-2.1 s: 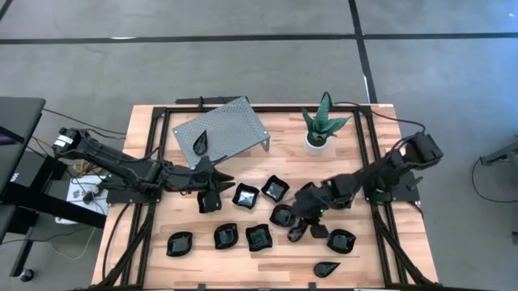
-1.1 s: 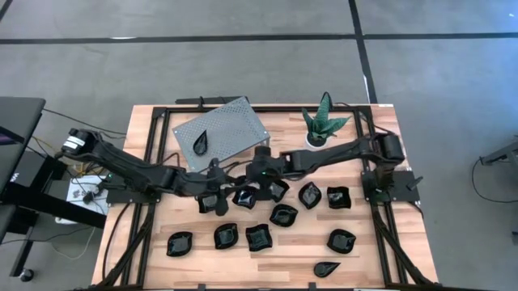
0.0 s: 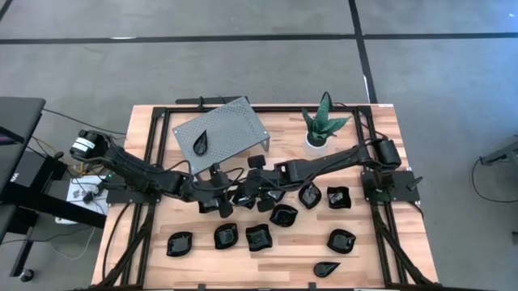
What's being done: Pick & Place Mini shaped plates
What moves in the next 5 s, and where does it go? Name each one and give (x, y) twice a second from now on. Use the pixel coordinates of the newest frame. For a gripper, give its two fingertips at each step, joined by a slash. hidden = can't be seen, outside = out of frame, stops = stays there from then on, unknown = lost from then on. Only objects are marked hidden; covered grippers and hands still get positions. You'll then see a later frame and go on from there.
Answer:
black teardrop mini plate: (241, 193) (241, 192) (242, 192) (242, 192) (242, 192) (242, 187) (233, 165) (211, 149) (208, 146) (204, 143) (202, 142)
robot's left gripper: (241, 184)/(243, 189) (239, 185)/(240, 188) (239, 186)/(239, 186) (240, 188)/(240, 188) (240, 187)/(240, 187) (240, 186)/(241, 186) (226, 155)/(227, 156) (205, 146)/(206, 146) (197, 139)/(197, 139) (198, 141)/(198, 141) (196, 143)/(197, 144)
robot's right gripper: (247, 186)/(247, 185) (246, 185)/(246, 185) (245, 186)/(245, 185) (245, 186)/(243, 179) (245, 184)/(244, 175) (262, 160)/(262, 151) (290, 143)/(292, 135) stops

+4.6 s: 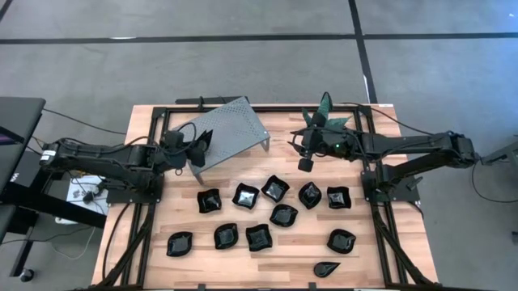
robot's left gripper: (198, 141)/(198, 141) (195, 142)/(196, 142) (195, 142)/(197, 143) (195, 141)/(198, 142) (195, 140)/(197, 141) (195, 142)/(199, 143) (194, 137)/(198, 139) (209, 140)/(209, 140) (206, 135)/(206, 135) (206, 136)/(206, 136) (202, 142)/(202, 142)

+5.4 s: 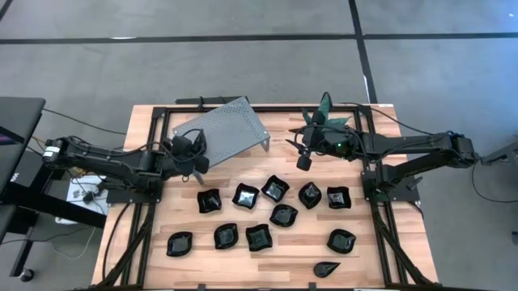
robot's left gripper: (200, 144)/(200, 144) (201, 143)/(201, 143) (220, 156)/(220, 156) (225, 170)/(226, 172) (225, 161)/(227, 167) (225, 161)/(227, 166) (225, 162)/(227, 166) (225, 162)/(227, 167) (225, 161)/(227, 166) (225, 158)/(227, 163) (224, 154)/(227, 158)
robot's right gripper: (286, 140)/(288, 131) (286, 140)/(288, 131) (286, 141)/(289, 133) (292, 186)/(291, 179) (314, 254)/(311, 248) (321, 272)/(321, 267) (319, 259)/(319, 254) (322, 262)/(323, 256) (327, 265)/(327, 260) (325, 270)/(326, 265) (330, 275)/(331, 269)

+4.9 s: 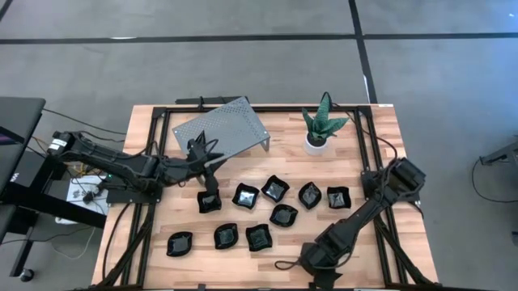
black teardrop mini plate: (328, 275) (328, 274) (323, 263) (309, 239) (283, 196) (277, 185) (275, 183) (273, 182) (272, 180) stops
robot's left gripper: (224, 154)/(227, 159) (224, 154)/(227, 158) (224, 153)/(227, 158) (227, 158)/(229, 163) (241, 203)/(240, 209) (267, 189)/(268, 194) (272, 189)/(272, 194) (269, 185)/(269, 190) (269, 184)/(269, 187) stops
robot's right gripper: (328, 275)/(328, 270) (327, 273)/(328, 268) (324, 274)/(324, 273) (312, 233)/(312, 233) (281, 185)/(281, 184) (276, 173)/(276, 173) (272, 177)/(272, 177) (271, 177)/(271, 177) (271, 176)/(271, 176) (270, 175)/(271, 175) (270, 173)/(271, 171)

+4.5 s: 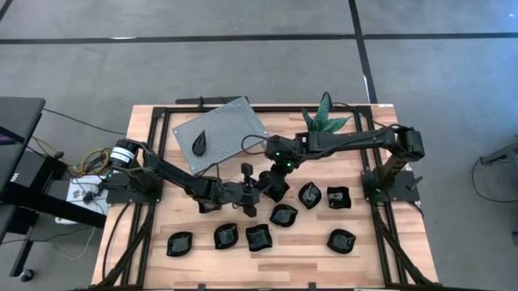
black teardrop mini plate: (271, 179) (269, 178) (266, 177) (259, 173) (234, 159) (209, 144) (198, 140) stops
robot's left gripper: (269, 184)/(269, 184) (268, 184)/(268, 184) (269, 193)/(269, 193) (261, 177)/(261, 177) (212, 139)/(213, 139) (209, 142)/(209, 143) (204, 140)/(204, 140) stops
robot's right gripper: (270, 175)/(271, 175) (270, 173)/(271, 171) (271, 170)/(271, 168) (296, 167)/(296, 164) (298, 171)/(297, 168) (299, 164)/(299, 161) stops

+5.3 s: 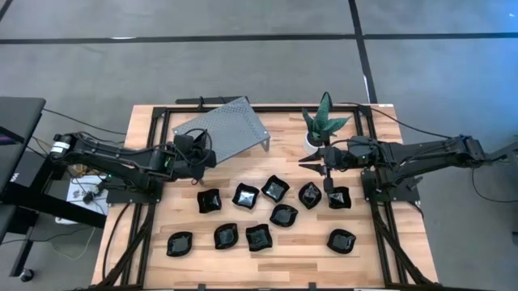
robot's left gripper: (204, 142)/(204, 142) (204, 141)/(204, 141) (204, 141)/(204, 141) (204, 141)/(204, 141) (203, 141)/(206, 142) (208, 138)/(211, 139) (238, 196)/(240, 200) (235, 216)/(235, 221) (218, 210)/(220, 217) (212, 208)/(214, 214) (213, 209)/(214, 215)

